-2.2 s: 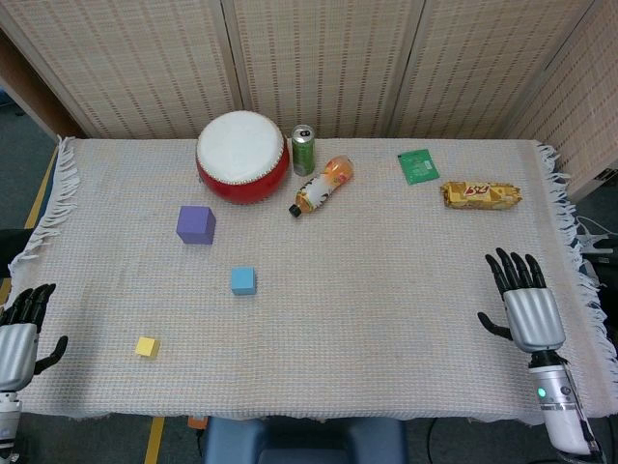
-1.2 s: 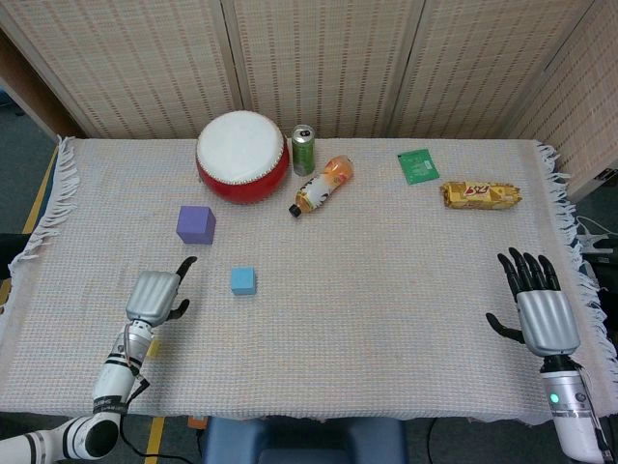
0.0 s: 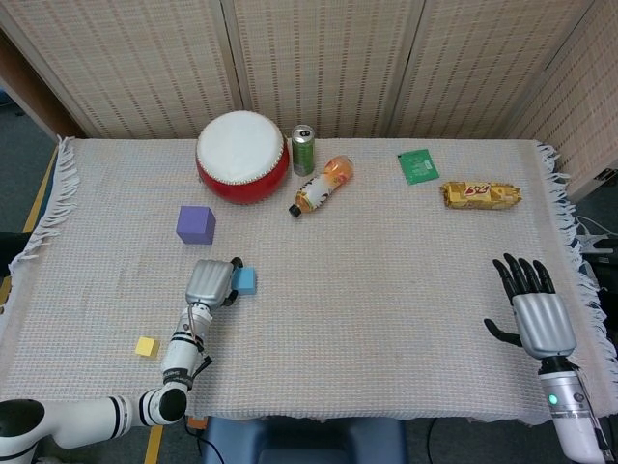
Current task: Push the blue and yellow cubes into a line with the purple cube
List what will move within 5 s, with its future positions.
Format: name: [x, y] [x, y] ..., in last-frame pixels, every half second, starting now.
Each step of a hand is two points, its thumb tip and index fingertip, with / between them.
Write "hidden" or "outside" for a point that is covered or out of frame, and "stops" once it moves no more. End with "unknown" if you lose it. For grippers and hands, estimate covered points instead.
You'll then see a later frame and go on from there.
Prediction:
blue cube: [243, 281] [218, 266] [201, 263] [195, 258] [194, 257] [194, 257] [194, 257] [194, 257] [193, 253] [192, 249] [192, 248]
left hand: [237, 291]/[241, 264] [211, 276]/[216, 249] [193, 272]/[200, 246] [188, 268]/[196, 239] [189, 270]/[198, 238] [187, 291]/[196, 264] [180, 311]/[194, 283] [180, 303]/[195, 274] [180, 292]/[195, 265] [181, 289]/[195, 261] [176, 308]/[190, 276]

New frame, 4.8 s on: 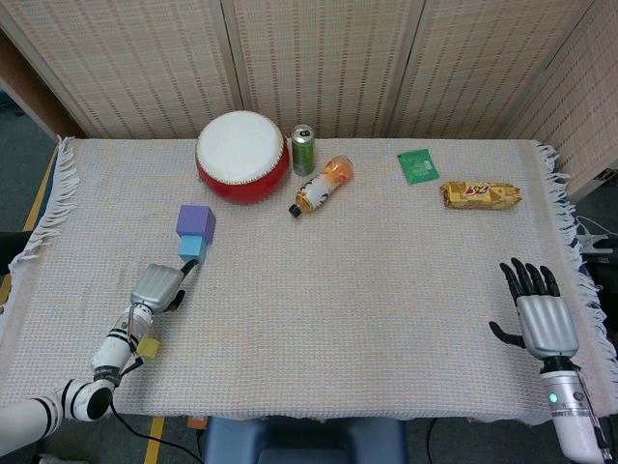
left hand: [183, 291]/[198, 261] [165, 334]/[178, 298] [153, 357]/[165, 321] [146, 360]/[156, 326] [143, 357]/[152, 325] [142, 358]/[149, 335] [142, 355]/[148, 334] [155, 337]/[163, 316] [182, 301]/[192, 280] [191, 282]/[201, 262] [194, 280]/[204, 260]
right hand: [490, 322]/[500, 263] [481, 331]/[487, 271] [476, 337]/[481, 276] [475, 338]/[480, 277] [477, 337]/[481, 276] [478, 336]/[483, 276] [478, 336]/[483, 276] [480, 335]/[487, 275] [484, 330]/[492, 270] [490, 325]/[500, 265] [490, 324]/[500, 264]

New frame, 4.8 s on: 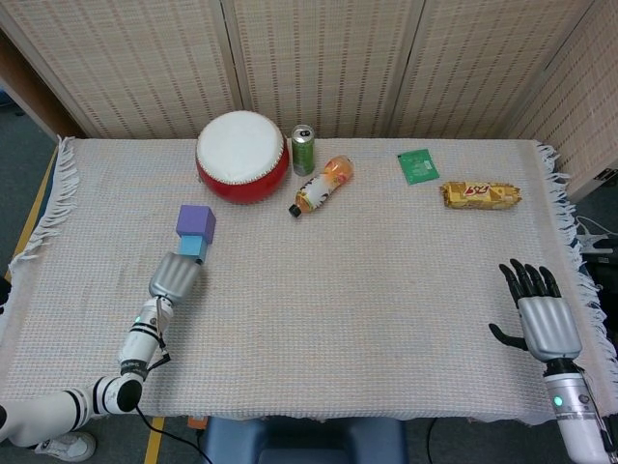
left hand: [191, 280]/[201, 260] [197, 280]/[209, 260] [172, 302]/[184, 276] [163, 307]/[174, 276] [164, 304]/[175, 272] [166, 300]/[177, 269] [167, 299]/[179, 267] [168, 297]/[179, 265] [161, 296]/[172, 265] [173, 314]/[185, 285] [174, 312]/[187, 280]

